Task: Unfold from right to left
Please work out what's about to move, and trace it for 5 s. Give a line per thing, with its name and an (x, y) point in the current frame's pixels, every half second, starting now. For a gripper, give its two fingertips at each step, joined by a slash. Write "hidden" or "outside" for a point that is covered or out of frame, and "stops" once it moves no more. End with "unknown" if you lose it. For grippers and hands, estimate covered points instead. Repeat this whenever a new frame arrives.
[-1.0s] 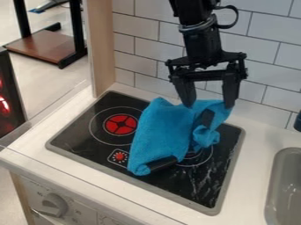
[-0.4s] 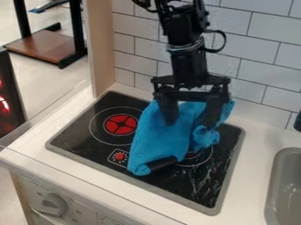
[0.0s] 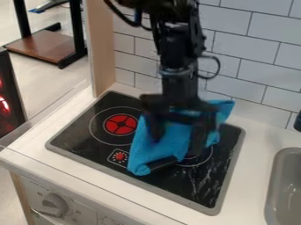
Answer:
blue cloth with black strips: (175, 132) (175, 132) (174, 133) (172, 132) (170, 131) (166, 129) (154, 124) (141, 118) (129, 115) (110, 117) (98, 120)
black robot gripper: (157, 140)/(196, 154) (161, 158)/(203, 171) (156, 171)/(195, 179) (148, 170)/(183, 175) (145, 170)/(169, 174) (142, 167)/(153, 170) (126, 153)/(132, 153) (103, 135)/(108, 134) (80, 122)/(86, 120) (50, 128)/(56, 127) (31, 138)/(43, 135)

